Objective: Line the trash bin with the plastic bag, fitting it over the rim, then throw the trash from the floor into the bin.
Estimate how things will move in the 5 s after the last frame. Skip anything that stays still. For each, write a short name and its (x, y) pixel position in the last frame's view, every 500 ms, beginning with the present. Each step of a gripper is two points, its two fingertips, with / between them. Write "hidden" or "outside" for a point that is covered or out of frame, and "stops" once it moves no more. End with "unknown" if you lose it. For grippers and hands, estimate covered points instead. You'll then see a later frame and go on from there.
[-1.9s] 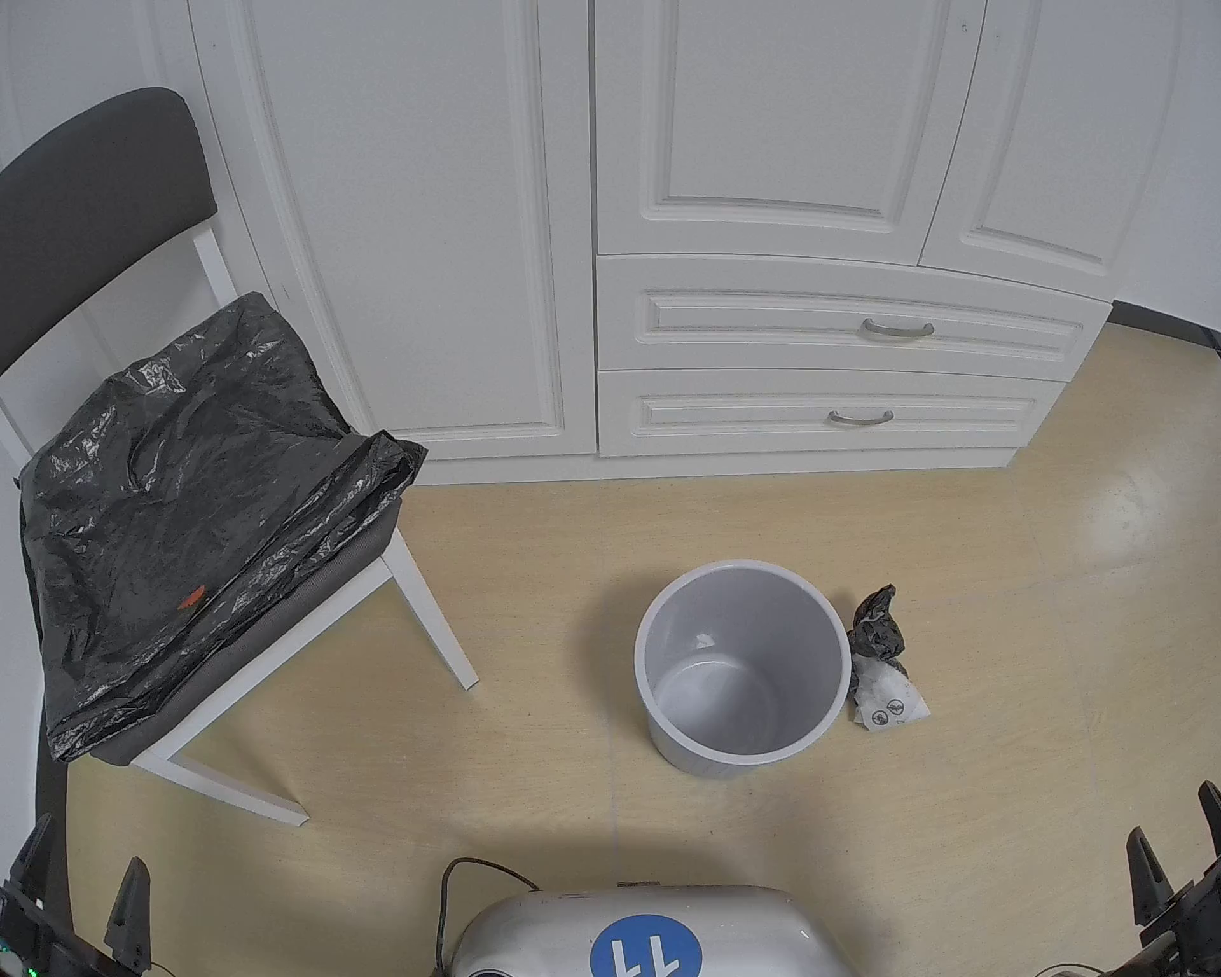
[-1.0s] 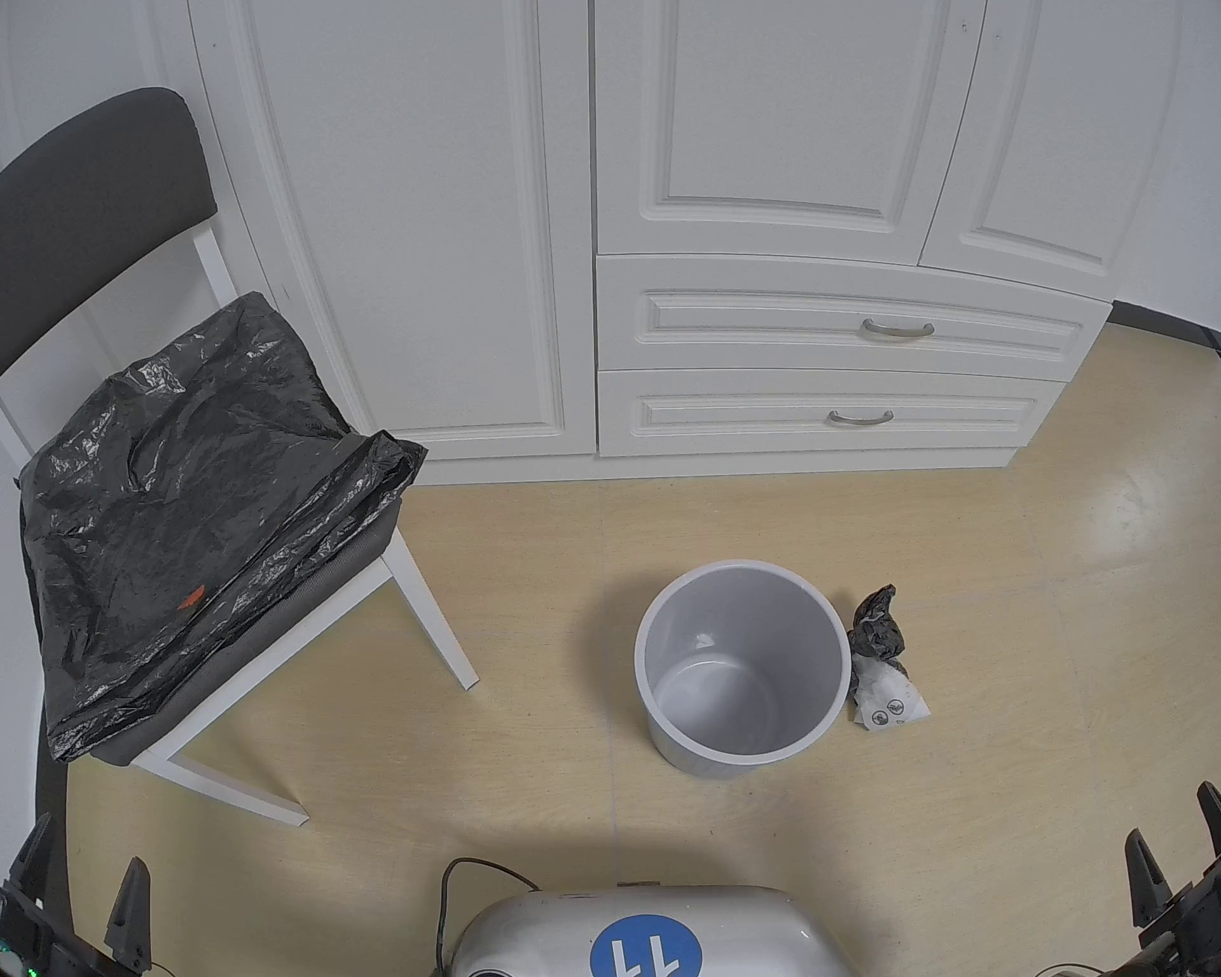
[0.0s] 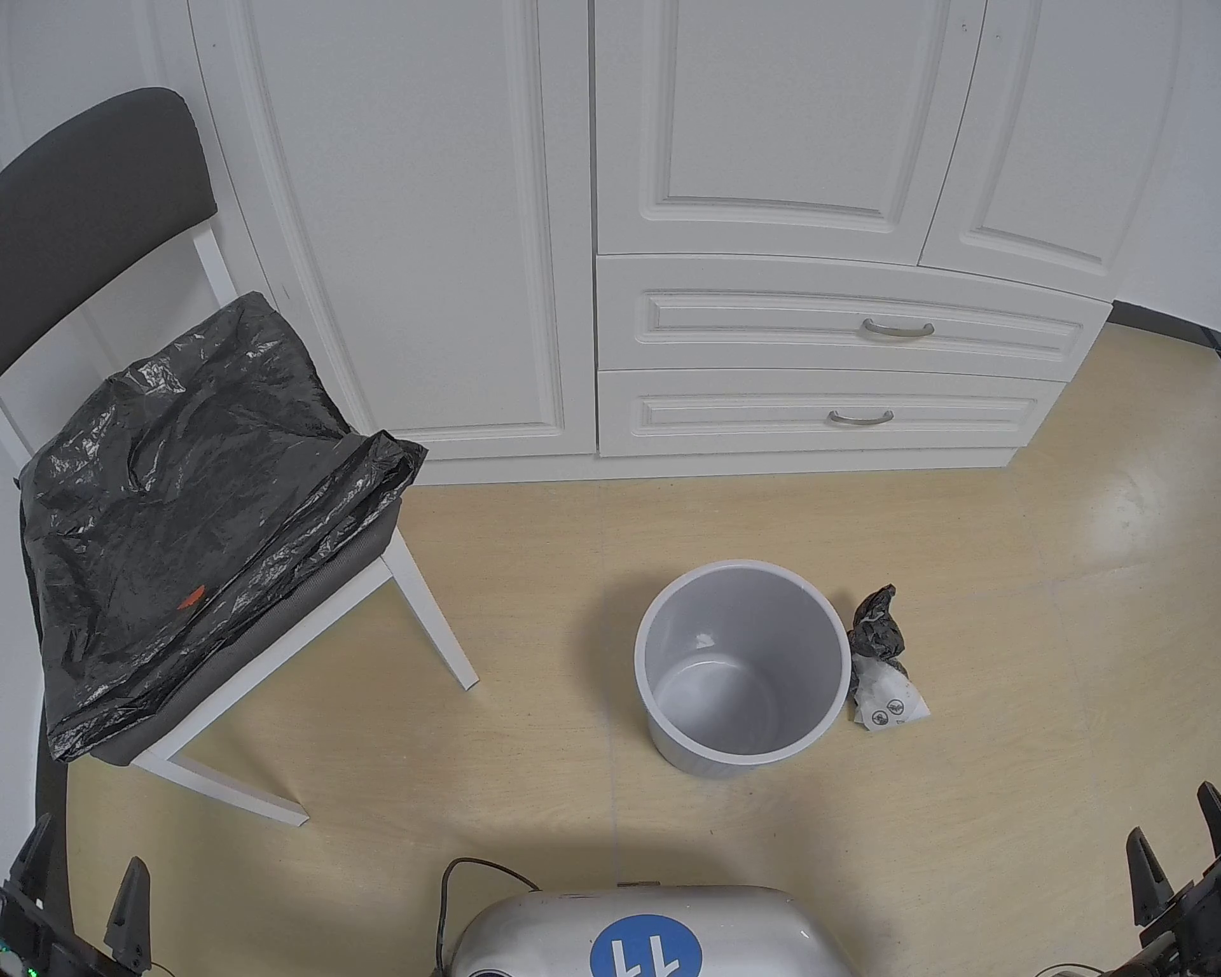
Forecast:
robot's left gripper: (54, 823)/(140, 864) (54, 822)/(140, 864) (55, 821)/(145, 869) (59, 820)/(153, 875) (16, 782)/(92, 837) outside/(35, 709) outside/(57, 700) outside/(59, 734) (6, 694)/(80, 751) (35, 710)/(115, 774) (39, 714)/(118, 780)
robot's right gripper: (1134, 834)/(1200, 790) (1134, 834)/(1200, 790) (1130, 838)/(1200, 788) (1136, 831)/(1204, 782) (1181, 804)/outside (1163, 698)/(1219, 648) (1110, 639)/(1173, 606) (1072, 644)/(1137, 624) stops

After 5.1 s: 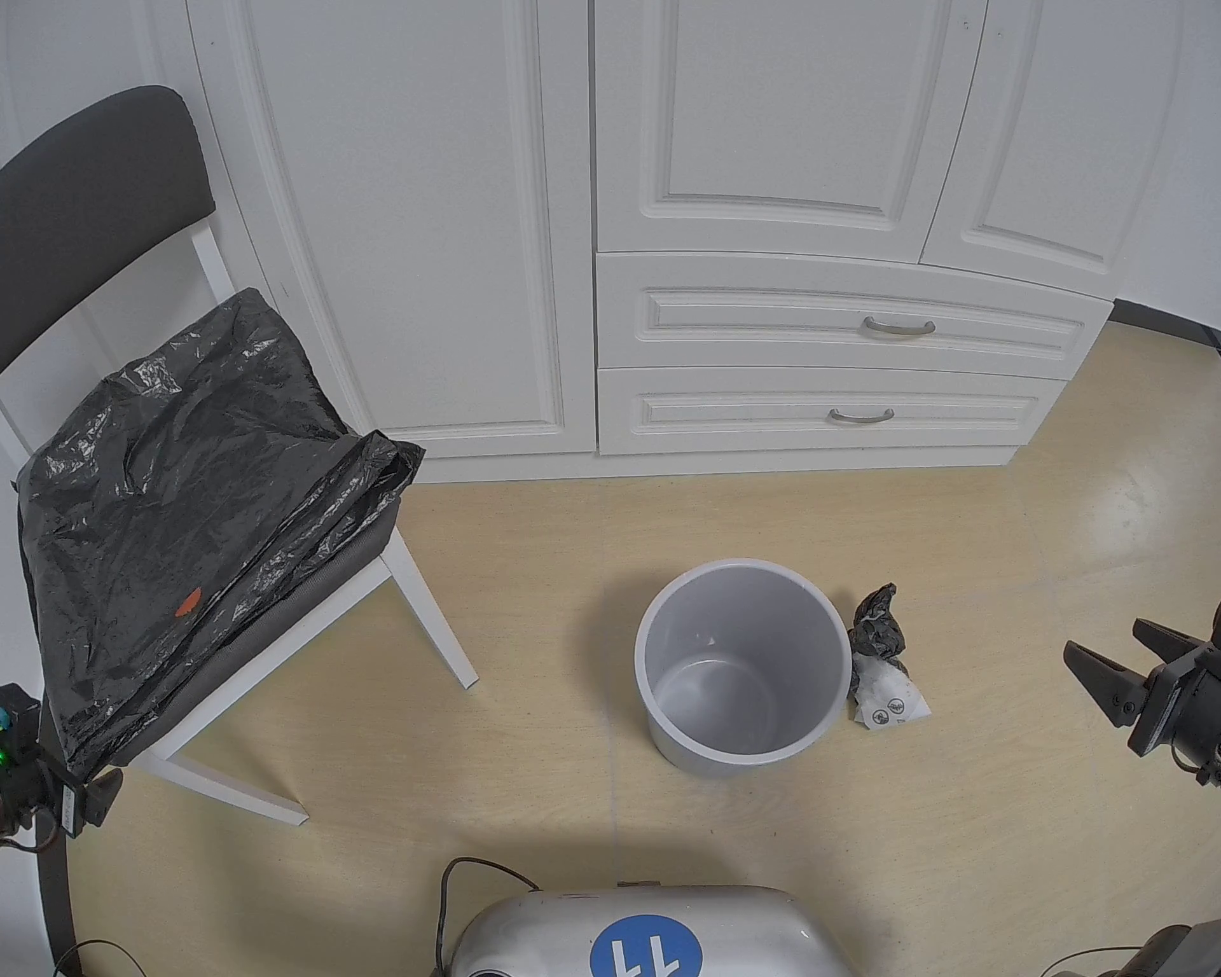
robot's left gripper: (39, 710)/(117, 775) (16, 653)/(90, 710) (29, 684)/(105, 741) (26, 687)/(101, 741) (0, 651)/(68, 686) (2, 663)/(68, 688) (24, 705)/(93, 735) (19, 695)/(85, 723) (14, 693)/(76, 709) (19, 690)/(80, 703) (60, 715)/(64, 716)

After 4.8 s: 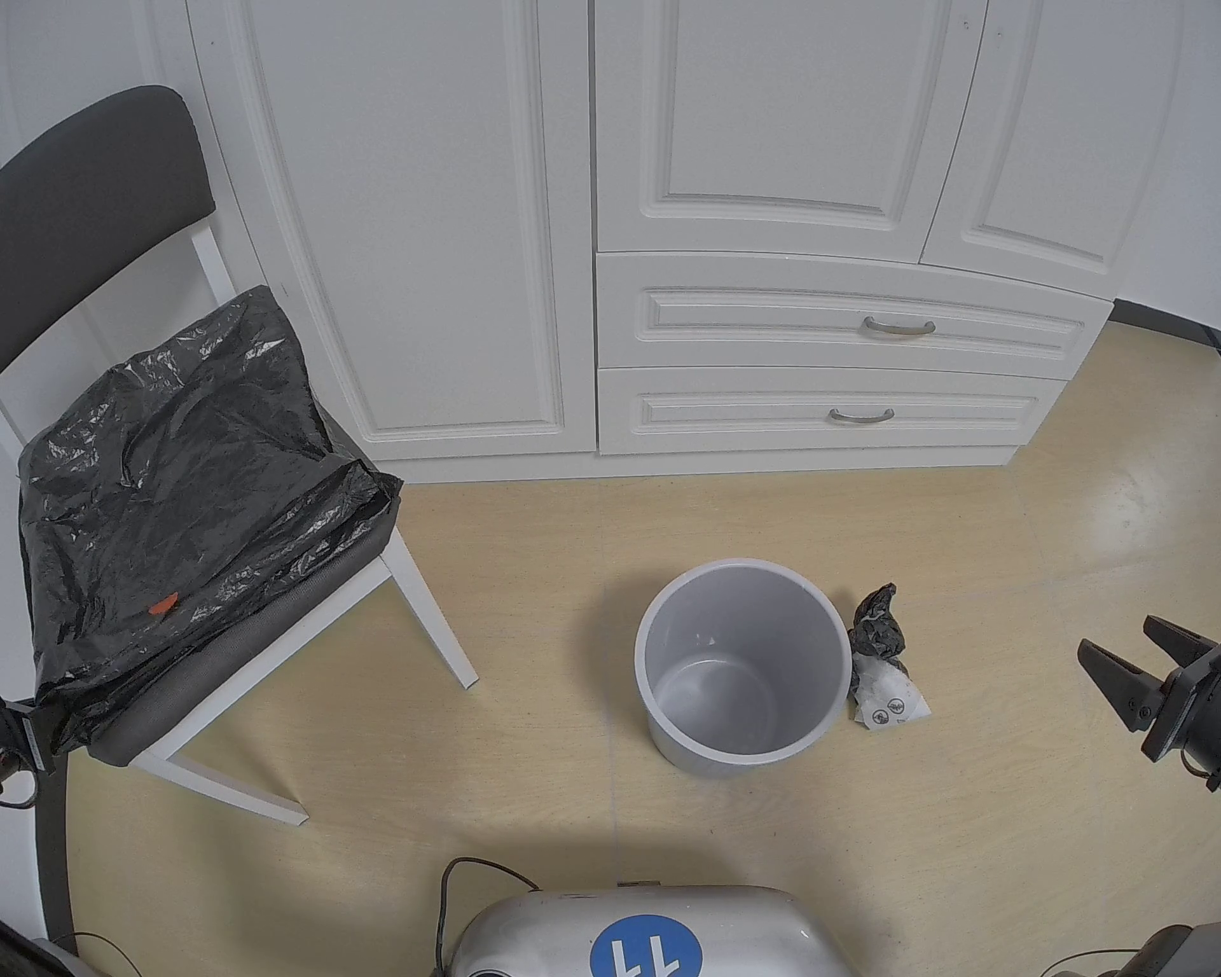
black plastic bag: (187, 511) (216, 508) (246, 504) (276, 512) (308, 536) (330, 564) (345, 594) (360, 624) (366, 643) (366, 647) (368, 653)
robot's left gripper: (46, 704)/(60, 707) (67, 701)/(71, 702) (102, 628)/(105, 629) (111, 610)/(114, 612) (154, 613)/(157, 616) (150, 619)/(152, 623) (102, 619)/(102, 625) (81, 649)/(80, 657) (62, 678)/(60, 687) (58, 684)/(57, 695) (55, 690)/(53, 700)
robot's right gripper: (1084, 648)/(1146, 624) (1078, 660)/(1140, 632) (1072, 665)/(1137, 633) (1059, 636)/(1123, 600) (935, 630)/(1012, 579) (783, 651)/(875, 588) (696, 731)/(796, 664) (676, 657)/(784, 612) (678, 635)/(785, 596) (675, 631)/(782, 591) (664, 647)/(772, 604)

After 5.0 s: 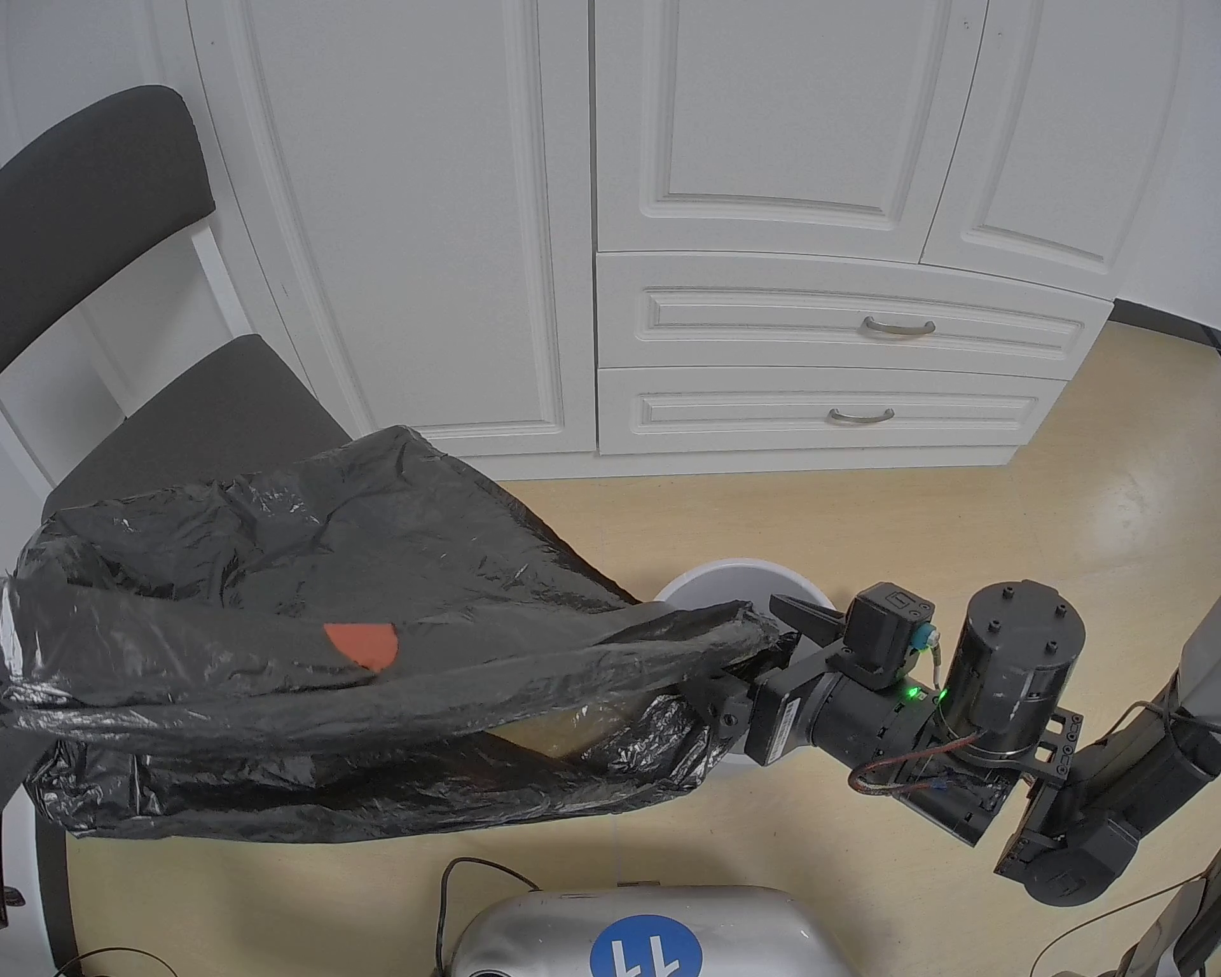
black plastic bag: (368, 653) (392, 648) (439, 637) (639, 580) (902, 576) (896, 618) (871, 652) (819, 664) (780, 655) (761, 640) (754, 633)
robot's left gripper: (55, 690)/(53, 700) (56, 694)/(54, 704) (94, 696)/(92, 705) (304, 508)/(306, 511) (635, 514)/(643, 514) (719, 592)/(727, 591) (708, 644)/(715, 644) (688, 651)/(694, 650) (655, 657)/(660, 657) (650, 668)/(655, 668) (636, 719)/(717, 727)
robot's right gripper: (664, 647)/(772, 604) (688, 637)/(749, 612) (798, 530)/(804, 528) (947, 465)/(951, 464) (1110, 458)/(1113, 455) (1067, 518)/(1071, 514) (939, 605)/(943, 602) (808, 627)/(813, 624) (726, 632)/(732, 629) (712, 555)/(718, 555) (693, 553)/(699, 553)

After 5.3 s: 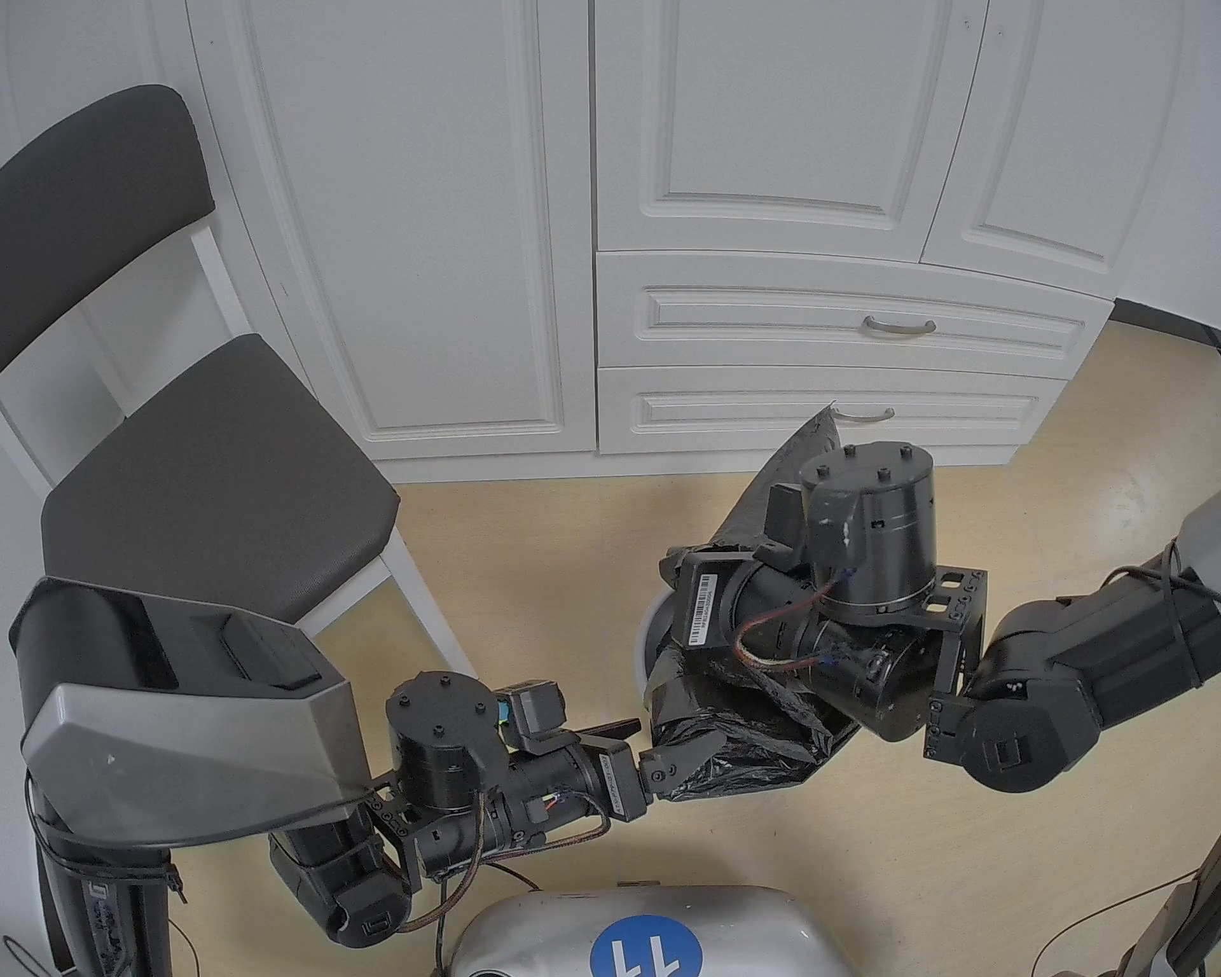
black plastic bag: (752, 630) (731, 622) (715, 614) (707, 605) (704, 600) (699, 599) (700, 598) (706, 597) (707, 596) (703, 598) (714, 624)
robot's left gripper: (638, 727)/(720, 735) (665, 737)/(749, 749) (684, 712)/(768, 718) (687, 676)/(778, 664) (693, 667)/(786, 648) (696, 653)/(788, 632) (728, 646)/(733, 644) (717, 668)/(722, 667) (711, 684)/(717, 683) (715, 699)/(721, 698) (710, 747)/(715, 749)
robot's right gripper: (688, 558)/(695, 558) (658, 559)/(664, 559) (637, 575)/(644, 575) (628, 554)/(634, 554) (633, 534)/(639, 536) (630, 535)/(636, 537) (640, 528)/(647, 529) (594, 533)/(721, 545) (669, 505)/(796, 503) (638, 657)/(764, 604) (859, 483)/(944, 466)

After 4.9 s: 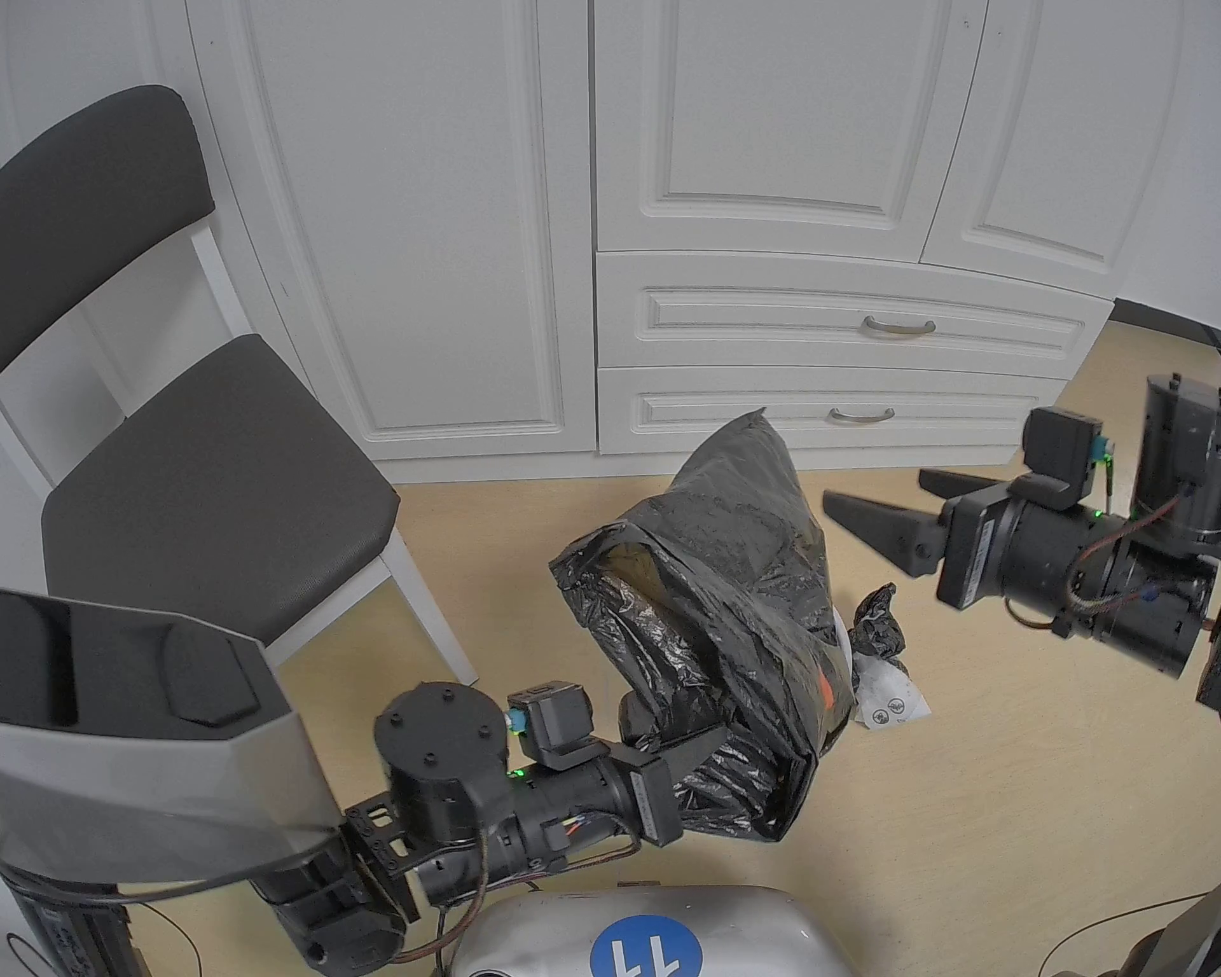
black plastic bag: (715, 622) (708, 630) (706, 653) (698, 666) (673, 651) (662, 682) (665, 676) (678, 667) (691, 661) (730, 635) (759, 620)
robot's left gripper: (716, 731)/(722, 732) (668, 753)/(673, 755) (660, 782)/(665, 785) (657, 782)/(662, 784) (637, 717)/(642, 718) (639, 716)/(644, 717) (643, 693)/(648, 694) (652, 668)/(657, 668) (667, 687)/(672, 687) (737, 620)/(743, 620) (784, 625)/(809, 627)
robot's right gripper: (830, 501)/(921, 478) (927, 455)/(934, 455) (877, 439)/(881, 440) (832, 514)/(836, 514) (764, 605)/(768, 605) (745, 681)/(749, 681) (720, 654)/(724, 654) (758, 600)/(761, 601) (842, 517)/(846, 518) (910, 499)/(914, 499) (957, 526)/(960, 525)

